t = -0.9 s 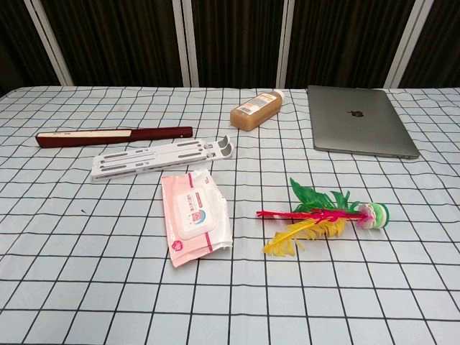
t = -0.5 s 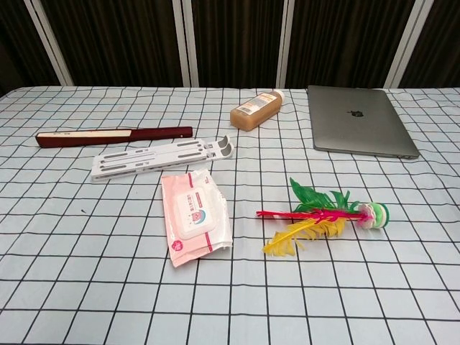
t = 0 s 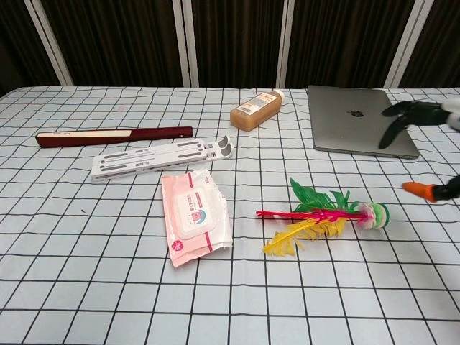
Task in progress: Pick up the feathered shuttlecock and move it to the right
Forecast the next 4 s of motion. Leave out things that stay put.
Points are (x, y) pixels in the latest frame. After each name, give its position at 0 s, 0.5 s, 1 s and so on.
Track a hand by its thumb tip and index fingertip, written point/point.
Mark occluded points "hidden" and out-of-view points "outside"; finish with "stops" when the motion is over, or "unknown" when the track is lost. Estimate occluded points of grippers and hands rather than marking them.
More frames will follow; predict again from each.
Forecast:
colorful feathered shuttlecock: (326, 217) (326, 217) (326, 217) (326, 219) (324, 209) (330, 165) (375, 149) (421, 156) (431, 166)
five-fingered robot hand: (404, 186)/(382, 147) (317, 199)/(305, 176) (303, 193)/(293, 180) (295, 192)/(289, 190) (299, 179)/(296, 184) (336, 129)/(332, 134) (400, 117)/(395, 121) (432, 120)/(425, 122) (446, 134)/(433, 130)

